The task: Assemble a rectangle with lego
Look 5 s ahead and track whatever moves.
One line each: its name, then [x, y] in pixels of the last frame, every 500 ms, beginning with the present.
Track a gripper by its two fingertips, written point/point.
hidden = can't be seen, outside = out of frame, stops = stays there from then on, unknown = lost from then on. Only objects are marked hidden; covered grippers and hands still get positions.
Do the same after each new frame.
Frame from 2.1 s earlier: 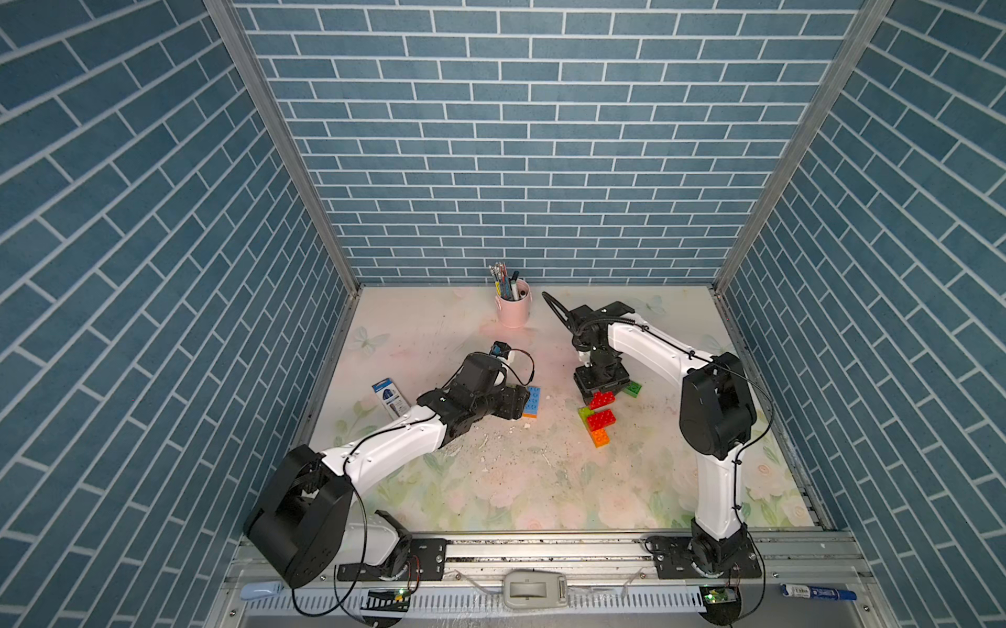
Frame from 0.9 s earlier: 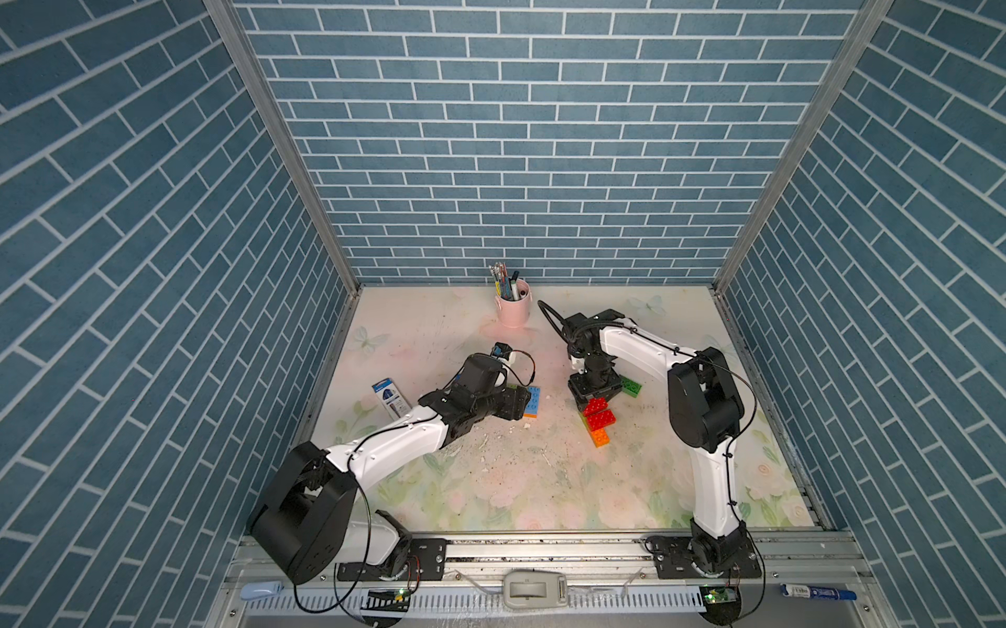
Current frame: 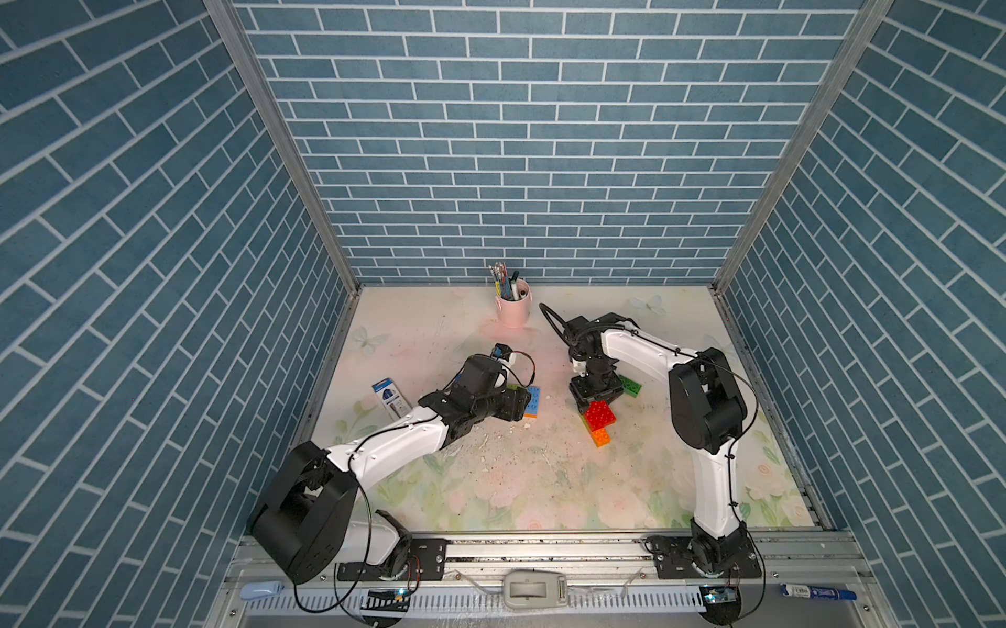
robot's left gripper: [505, 390]/[530, 397] [506, 389]/[531, 396] [506, 389]/[531, 396] [507, 388]/[531, 395] [506, 388]/[531, 395] [507, 388]/[531, 396] [507, 388]/[531, 396] [503, 385]/[529, 392] [566, 393]/[589, 406] [567, 402]/[585, 412] [556, 399]/[573, 408]
robot's right gripper: [582, 413]/[604, 405] [583, 415]/[605, 406] [583, 418]/[605, 409] [584, 418]/[606, 408] [583, 414]/[605, 405] [583, 414]/[605, 404] [577, 419]/[606, 407] [572, 396]/[603, 387] [600, 402]/[628, 400] [590, 402]/[616, 400] [586, 412]/[612, 408]

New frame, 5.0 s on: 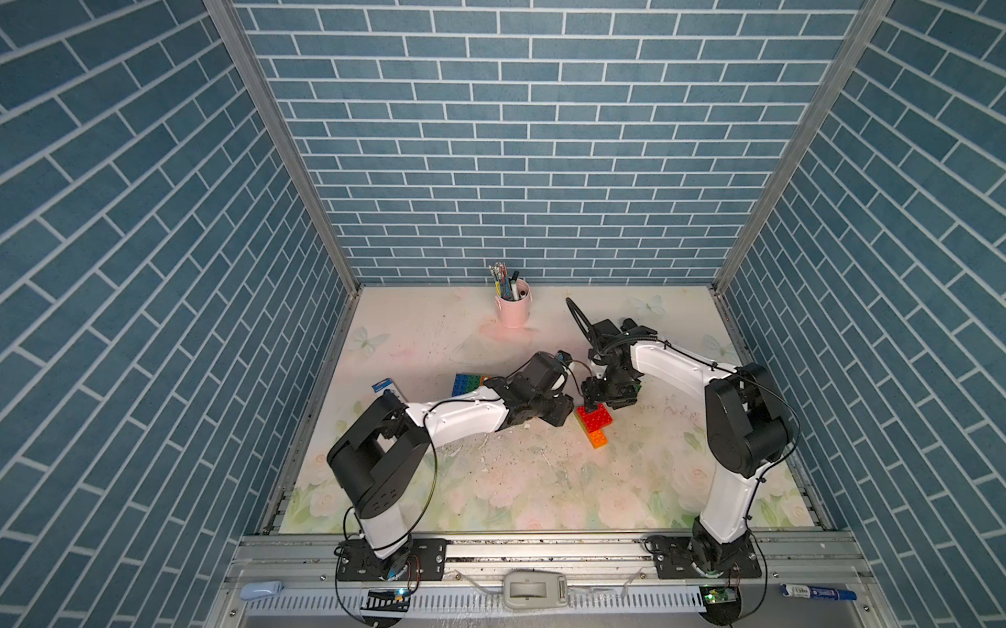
green lego brick: hidden [627, 385] [627, 385] [624, 383] [618, 381] [572, 375] [546, 403] [527, 440] [508, 477] [520, 475] [525, 474]
robot's left gripper: [556, 399]/[573, 408] [532, 388]/[553, 397] [558, 392]/[583, 410] [554, 391]/[579, 409] [529, 379]/[554, 389] [553, 369]/[573, 376] [559, 367]/[566, 371] [530, 399]/[542, 403] [504, 462]/[517, 471] [515, 460]/[541, 481] [421, 402]/[456, 399]
robot's right gripper: [586, 412]/[612, 408] [587, 401]/[614, 396] [621, 365]/[653, 376] [617, 376]/[638, 387] [610, 374]/[629, 387] [559, 353]/[572, 369] [551, 357]/[562, 376] [583, 353]/[594, 373] [596, 364]/[610, 381] [601, 376]/[617, 390] [558, 440]/[581, 432]

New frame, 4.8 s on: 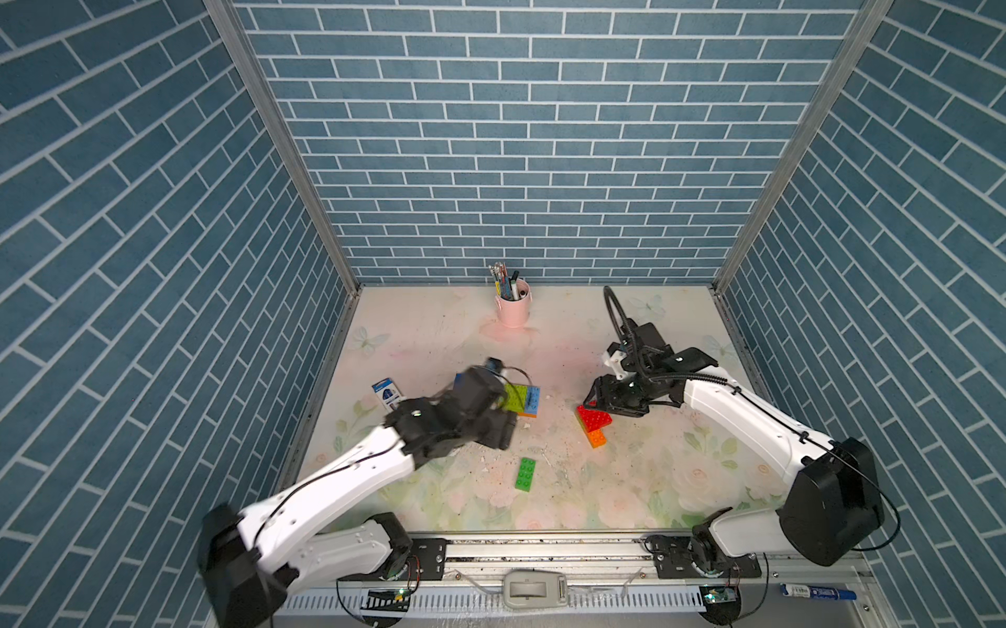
robot's left gripper: [484, 414]/[516, 426] [398, 413]/[432, 402] [393, 416]/[427, 404] [393, 416]/[427, 404] [394, 415]/[427, 403] [419, 409]/[452, 406] [528, 425]/[555, 444] [519, 419]/[550, 438] stops
robot's right gripper: [585, 405]/[607, 410] [525, 469]/[546, 447] [514, 487]/[532, 460] [520, 486]/[535, 461] [521, 483]/[535, 459] [552, 440]/[573, 425] [603, 439]/[627, 431] [594, 437]/[616, 429] stops

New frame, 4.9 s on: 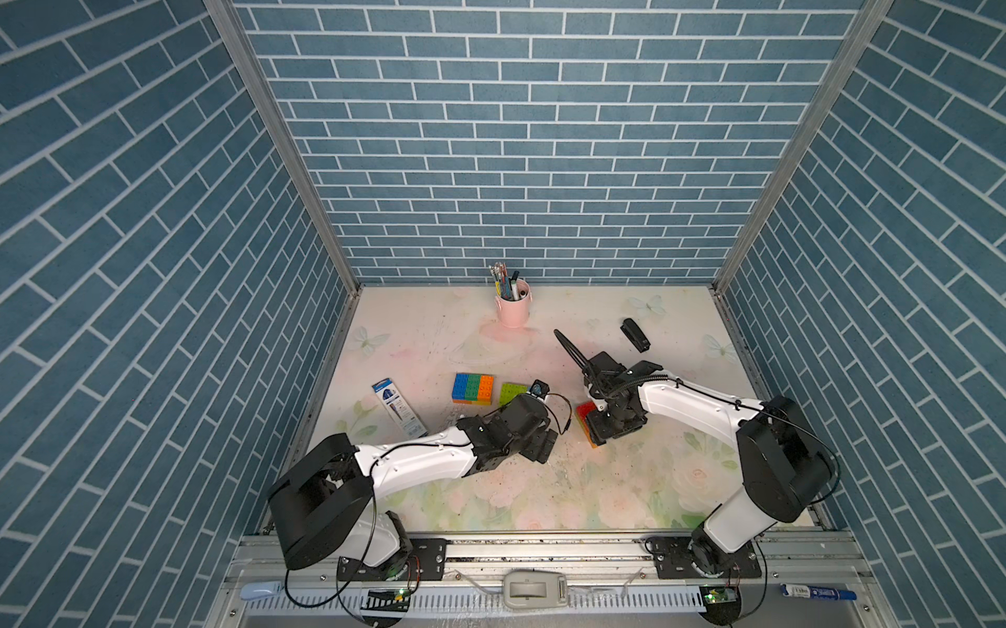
red lego brick: [589, 410] [589, 410] [589, 410] [589, 410] [587, 408] [585, 405] [585, 404] [583, 402] [573, 389] [570, 382] [569, 378]
red, lime and orange lego assembly: [593, 425] [593, 425] [593, 425] [593, 424] [592, 422] [591, 420] [590, 418] [589, 416] [583, 402] [581, 392] [580, 388]
robot's left gripper: [522, 419]/[553, 437] [522, 419]/[553, 437] [522, 419]/[553, 437] [520, 418]/[551, 435] [517, 412]/[549, 428] [513, 410]/[546, 427] [500, 402]/[534, 415] [474, 400]/[508, 408] stops
robot's right gripper: [594, 440]/[616, 430] [594, 439]/[616, 430] [595, 439]/[617, 430] [596, 442]/[618, 433] [593, 437]/[615, 426] [591, 437]/[620, 422] [591, 422]/[623, 420] [573, 426]/[600, 438] [572, 408]/[599, 418] [571, 394]/[599, 398] [574, 408]/[603, 409]

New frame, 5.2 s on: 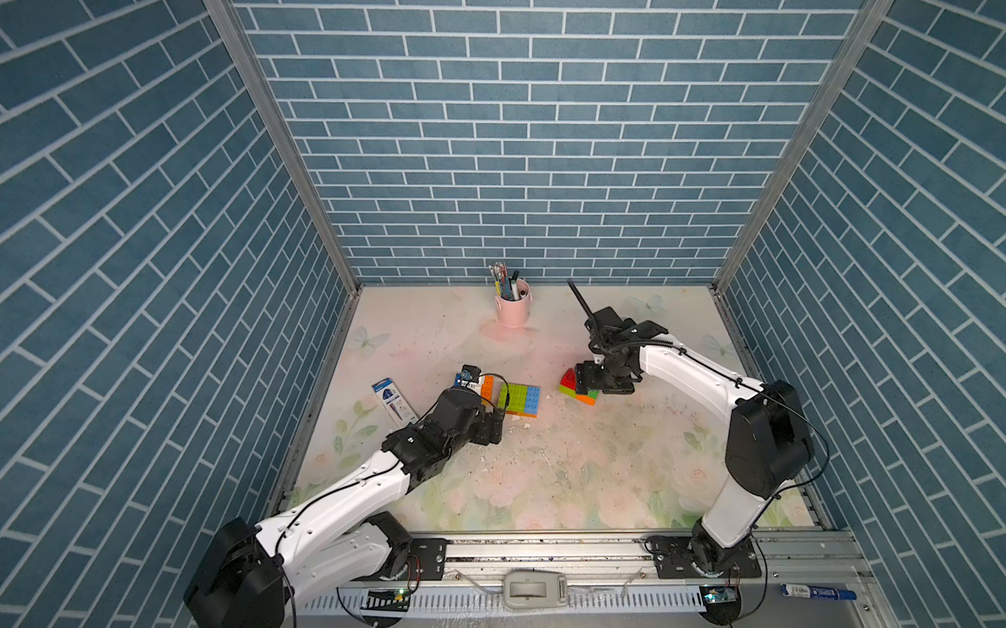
red lego brick: [569, 378] [571, 380] [571, 380] [572, 387] [577, 400] [582, 408] [580, 404] [574, 405] stops
red, lime and orange lego assembly: [580, 388] [580, 388] [580, 388] [582, 395] [587, 408] [592, 417] [590, 415] [585, 412] stops
green lego brick: [593, 389] [593, 388] [593, 388] [593, 395] [597, 408] [601, 420] [599, 421] [598, 413] [594, 405] stops
robot's left gripper: [469, 406]/[504, 413] [449, 407]/[484, 407] [449, 410]/[484, 411] [449, 412]/[484, 412] [449, 412]/[483, 412] [448, 412]/[483, 413] [465, 412]/[499, 417] [466, 411]/[500, 415] [458, 409]/[493, 413] [381, 394]/[424, 391] [393, 376]/[431, 377]
robot's right gripper: [577, 391]/[608, 391] [555, 371]/[583, 369] [544, 380]/[570, 376] [543, 392]/[569, 387] [548, 408]/[573, 401] [563, 411]/[594, 404] [587, 416]/[620, 431] [579, 399]/[608, 415] [577, 386]/[606, 398] [677, 385]/[716, 394] [675, 374]/[714, 380]

